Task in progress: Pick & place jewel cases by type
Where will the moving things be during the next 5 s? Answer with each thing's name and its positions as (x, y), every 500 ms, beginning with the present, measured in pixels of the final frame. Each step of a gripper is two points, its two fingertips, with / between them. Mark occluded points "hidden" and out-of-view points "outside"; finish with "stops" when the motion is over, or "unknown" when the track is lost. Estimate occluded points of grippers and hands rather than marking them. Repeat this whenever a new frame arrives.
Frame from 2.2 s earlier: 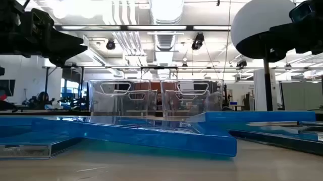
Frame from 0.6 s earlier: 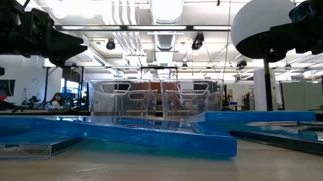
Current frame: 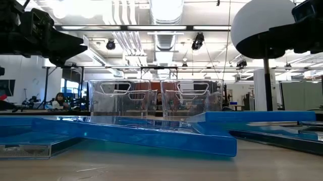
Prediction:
translucent blue disc case: (250, 117) (250, 117) (250, 117) (250, 117) (250, 117) (250, 117) (250, 117) (250, 117) (248, 117) (232, 117) (217, 115)
translucent blue disc case: (136, 134) (136, 134) (136, 134) (136, 134) (136, 134) (136, 134) (136, 134) (136, 134) (136, 134) (136, 133) (134, 123)
robot's left gripper: (86, 52)/(83, 47) (86, 52)/(83, 47) (86, 43)/(83, 32) (87, 45)/(85, 31) (84, 35)/(82, 21) (89, 35)/(90, 20) (102, 50)/(107, 36) (104, 76)/(110, 64) (129, 90)/(135, 82) (147, 108)/(153, 102) (158, 118)/(164, 113)
robot's right gripper: (267, 33)/(259, 37) (262, 29)/(256, 35) (249, 32)/(247, 41) (258, 54)/(259, 64) (272, 49)/(275, 60) (284, 87)/(295, 99) (272, 98)/(296, 121) (262, 108)/(287, 128) (239, 112)/(264, 134) (226, 112)/(249, 134) (211, 107)/(229, 127)

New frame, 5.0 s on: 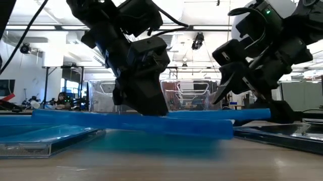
translucent blue disc case: (217, 115) (208, 98) (204, 81) (192, 46) (191, 71) (190, 97) (189, 117) stops
translucent blue disc case: (35, 121) (35, 121) (35, 121) (35, 121) (35, 121) (35, 121) (35, 121) (36, 121) (44, 118) (68, 110) (65, 110)
translucent blue disc case: (134, 123) (134, 129) (134, 134) (134, 134) (134, 134) (134, 134) (134, 134) (134, 134) (137, 134) (147, 134) (147, 125)
clear jewel case with black insert: (28, 142) (28, 142) (28, 142) (28, 142) (28, 142) (28, 142) (28, 142) (28, 142) (29, 143) (34, 145) (36, 145)
robot's left gripper: (158, 118)/(164, 113) (156, 116)/(162, 111) (133, 73)/(136, 62) (132, 14)/outside (129, 12)/outside (126, 11)/outside (98, 42)/(103, 35) (19, 93)/(25, 91) (6, 121)/(13, 115) (56, 114)/(64, 103) (55, 112)/(63, 100)
robot's right gripper: (211, 107)/(229, 127) (198, 85)/(210, 104) (212, 76)/(213, 76) (200, 56)/(201, 56) (189, 67)/(190, 69) (184, 80)/(195, 89) (204, 53)/(214, 62) (216, 50)/(228, 62) (199, 44)/(214, 64) (185, 88)/(206, 107) (143, 102)/(164, 122)

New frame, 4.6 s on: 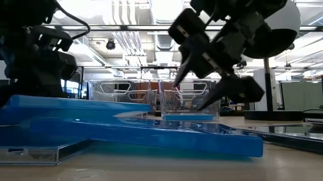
translucent blue disc case: (189, 117) (189, 117) (189, 117) (189, 117) (189, 117) (189, 117) (189, 117) (194, 118) stops
translucent blue disc case: (67, 109) (65, 110) (55, 98) (58, 94) (113, 59) (165, 51) (189, 67) (193, 80) (196, 91) (196, 109) (196, 113)
translucent blue disc case: (147, 134) (146, 122) (148, 131) (151, 134) (153, 135) stops
clear plastic bin: (190, 100) (190, 100) (190, 100) (190, 100) (190, 100) (190, 100) (190, 100) (196, 100) stops
robot's left gripper: (53, 115)/(62, 104) (55, 113)/(63, 101) (57, 110)/(63, 97) (63, 103)/(68, 90) (58, 28)/(57, 5) (78, 21)/(77, 2) (84, 34)/(85, 17) (89, 39)/(91, 23) (89, 39)/(92, 24) (89, 40)/(92, 25) (86, 45)/(88, 29)
robot's right gripper: (173, 89)/(194, 109) (135, 107)/(156, 127) (109, 85)/(126, 105) (115, 86)/(118, 89) (153, 28)/(154, 31) (195, 35)/(196, 36) (204, 48)/(204, 49) (206, 55)/(206, 56) (201, 74)/(202, 73) (190, 62)/(194, 60) (197, 51)/(198, 59)

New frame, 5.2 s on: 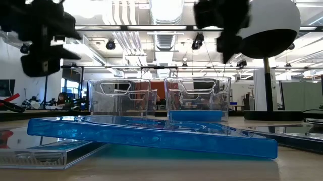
translucent blue disc case: (153, 135) (153, 135) (153, 135) (133, 120) (113, 105) (110, 89) (138, 66) (178, 54) (185, 72) (177, 86) (196, 108)
robot's left gripper: (78, 56)/(79, 40) (44, 96)/(40, 79) (55, 102)/(54, 87) (75, 114)/(76, 101) (64, 136)/(62, 125) (73, 110)/(70, 97) (71, 84)/(70, 72) (79, 71)/(81, 60) (84, 69)/(86, 58) (83, 69)/(86, 59) (81, 74)/(83, 65)
robot's right gripper: (225, 49)/(224, 62) (228, 68)/(240, 89) (230, 95)/(258, 117) (182, 127)/(218, 150) (146, 109)/(173, 129) (120, 53)/(137, 76) (142, 50)/(143, 51) (202, 23)/(202, 23) (201, 61)/(202, 61) (175, 82)/(180, 84) (199, 69)/(215, 69)

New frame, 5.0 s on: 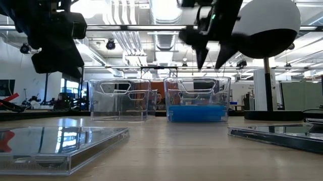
clear jewel case with black insert: (45, 147) (45, 147) (46, 148) (46, 148) (47, 148) (58, 149) (68, 136) (66, 118) (64, 101) (60, 90) (15, 131)
robot's left gripper: (81, 74)/(83, 65) (42, 81)/(42, 67) outside/(4, 101) (15, 133)/(25, 121) (14, 136)/(25, 122) (29, 117)/(39, 97) (47, 83)/(56, 55) (54, 34)/outside (77, 19)/outside (87, 15)/outside (90, 15)/outside
robot's right gripper: (199, 69)/(215, 69) (190, 49)/(202, 62) (135, 90)/(160, 109) (113, 80)/(146, 110) (89, 93)/(131, 136) (85, 113)/(130, 156) (102, 128)/(148, 168) (105, 132)/(147, 168) (93, 124)/(132, 158) (88, 116)/(120, 147) (66, 89)/(98, 125)

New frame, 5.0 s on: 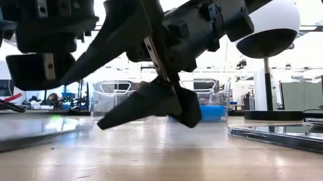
clear jewel case with black insert: (15, 131) (20, 133) (20, 133) (23, 134) (28, 123) (29, 119) (31, 105) (68, 31) (100, 27) (108, 51) (118, 74)
robot's left gripper: (90, 15)/outside (19, 79)/(22, 66) outside outside outside/(7, 83) outside/(7, 78) (13, 77)/(13, 77) (69, 24)/(69, 24) (88, 17)/(88, 17) (110, 39)/(110, 39) (119, 62)/(119, 62)
robot's right gripper: (66, 89)/(98, 125) (66, 88)/(98, 125) (58, 75)/(88, 113) (35, 98)/(66, 135) (41, 111)/(75, 145) (43, 107)/(75, 141) (58, 93)/(88, 124) (152, 50)/(170, 67) (168, 30)/(185, 45) (172, 35)/(189, 49) (175, 42)/(193, 55)

